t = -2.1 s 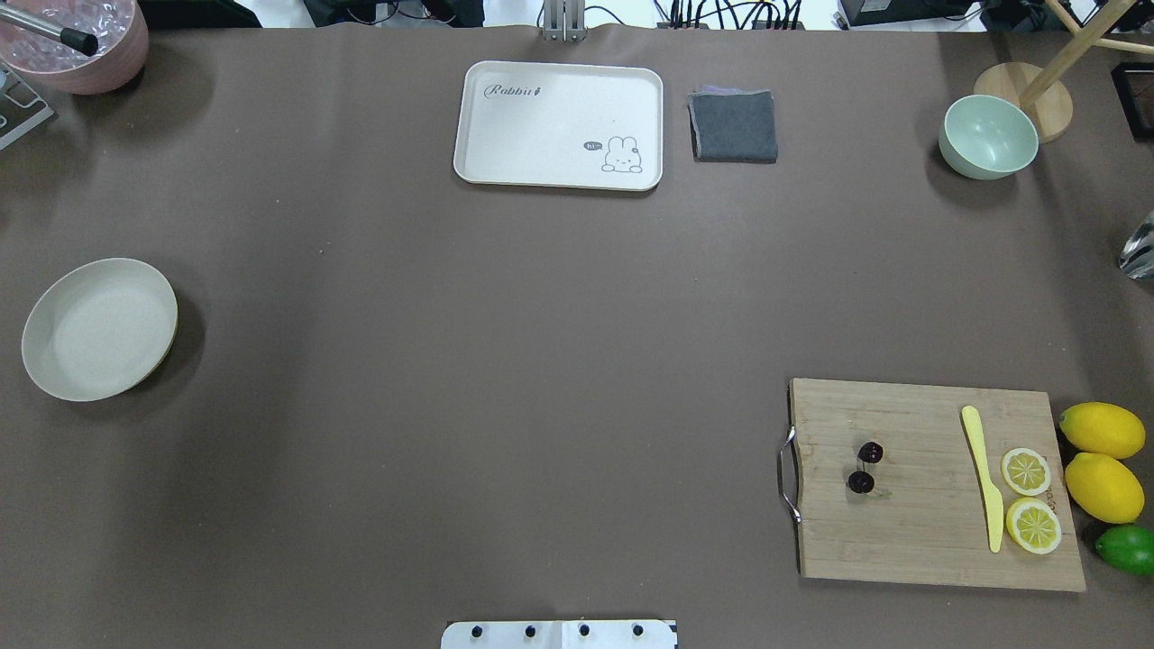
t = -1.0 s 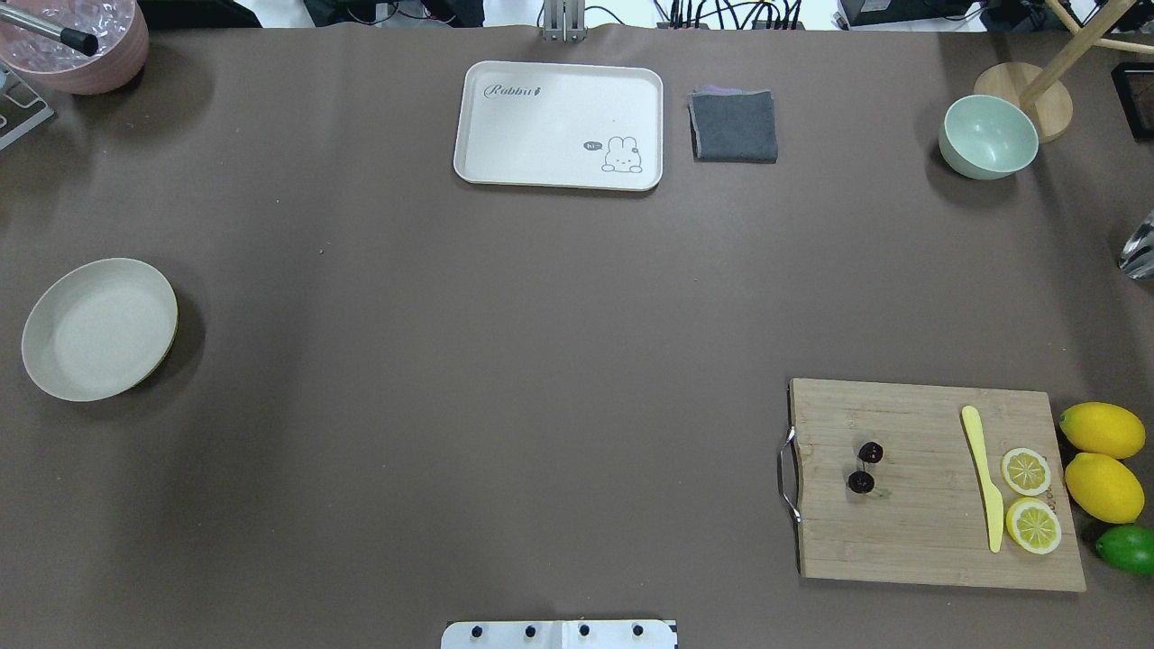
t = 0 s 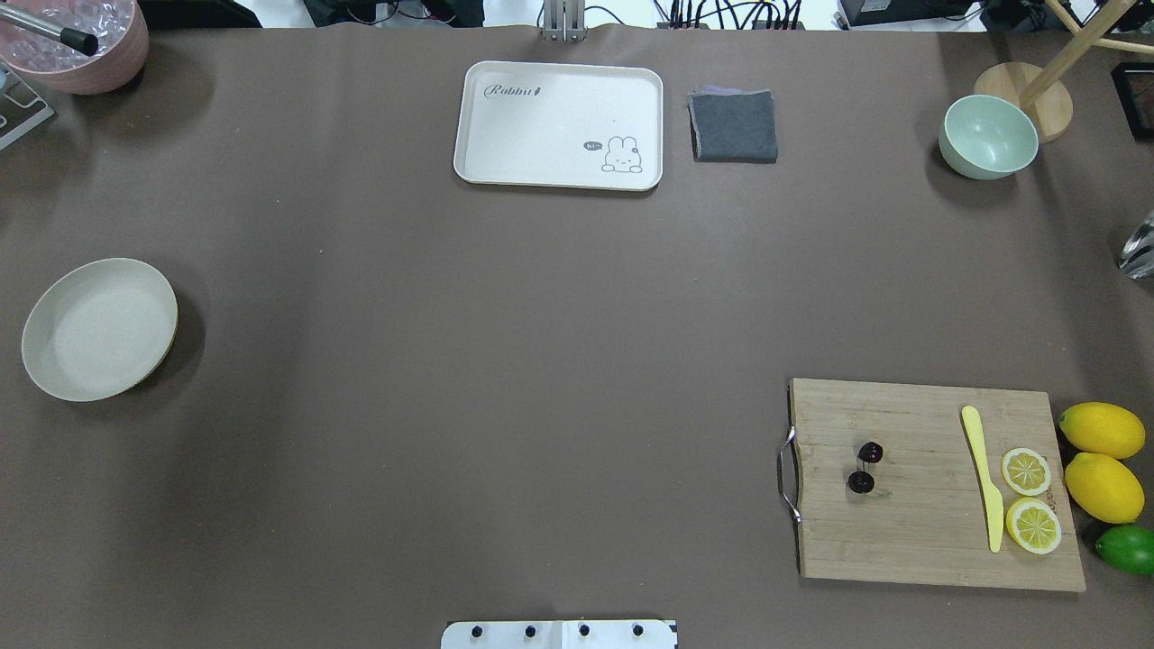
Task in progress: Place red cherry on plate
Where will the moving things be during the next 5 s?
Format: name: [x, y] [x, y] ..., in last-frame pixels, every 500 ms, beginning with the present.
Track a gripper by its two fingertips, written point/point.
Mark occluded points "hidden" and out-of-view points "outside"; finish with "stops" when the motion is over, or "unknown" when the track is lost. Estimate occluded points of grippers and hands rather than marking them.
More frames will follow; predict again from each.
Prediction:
robot's left gripper: outside outside outside outside outside outside outside outside/[39, 266] [9, 282]/[62, 292] [33, 298]/[80, 309] [69, 318]/[74, 319]

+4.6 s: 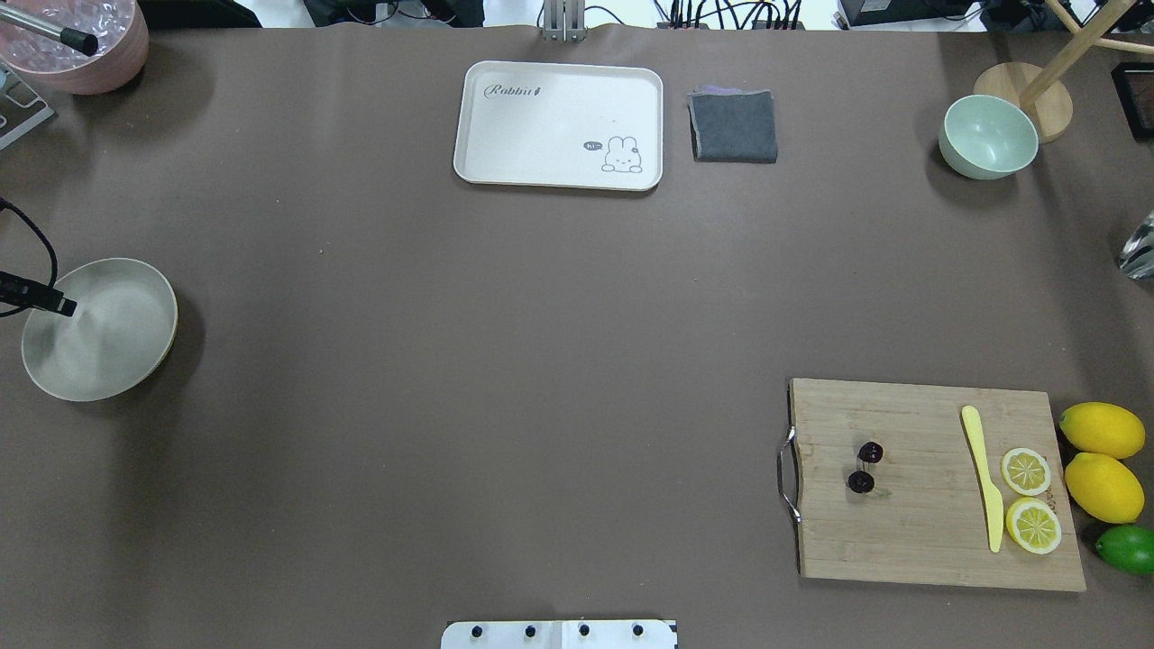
round cream plate: [99, 330] [109, 332] [107, 307] [131, 245] [283, 218] [455, 260] [558, 331] [575, 361] stops
robot's left gripper: [40, 301]/[81, 311] [69, 319]/[74, 320] [57, 300]/[61, 300] [61, 243]/[63, 242] [211, 206]/[213, 205] [405, 267]/[408, 266] [493, 344]/[496, 343] [497, 365]/[512, 361] [415, 292]/[471, 280] [295, 222]/[351, 217] [248, 205]/[304, 201]
robot's right gripper: outside outside outside outside outside outside outside outside outside [1010, 301]/[1080, 312] [896, 369]/[965, 385]

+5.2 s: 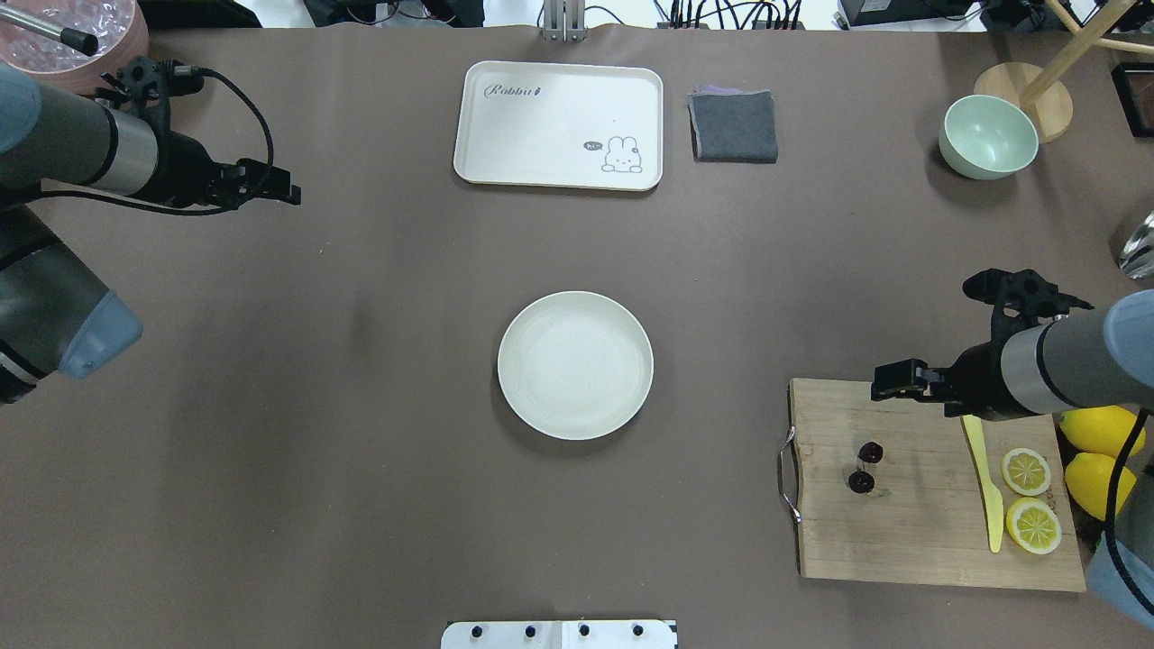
pair of dark red cherries: [865, 469] [865, 469] [865, 469] [865, 469] [805, 432] [739, 392] [633, 372] [588, 378] stops
robot's left gripper: [242, 202]/[299, 198] [225, 195]/[282, 190] [223, 194]/[280, 188] [223, 194]/[280, 188] [221, 194]/[277, 189] [144, 179]/[203, 182] outside/[41, 204] outside outside outside outside
robot's right gripper: [875, 392]/[944, 407] [850, 428]/[918, 438] [845, 444]/[910, 452] [850, 454]/[894, 459] [862, 442]/[877, 444] [748, 384]/[765, 387] [636, 360]/[652, 362] [590, 366]/[606, 368] [562, 345]/[619, 351] [705, 255]/[777, 263] [1031, 234]/[1114, 228]

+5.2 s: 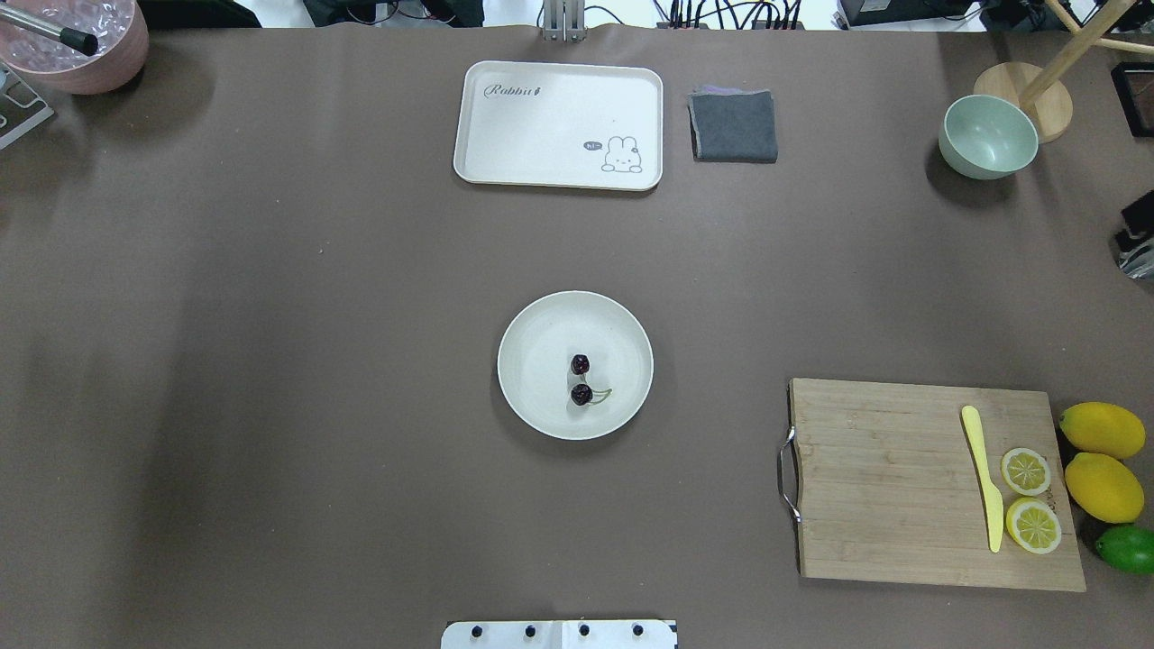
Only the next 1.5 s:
robot's right gripper: [1126, 245]/outside outside outside outside

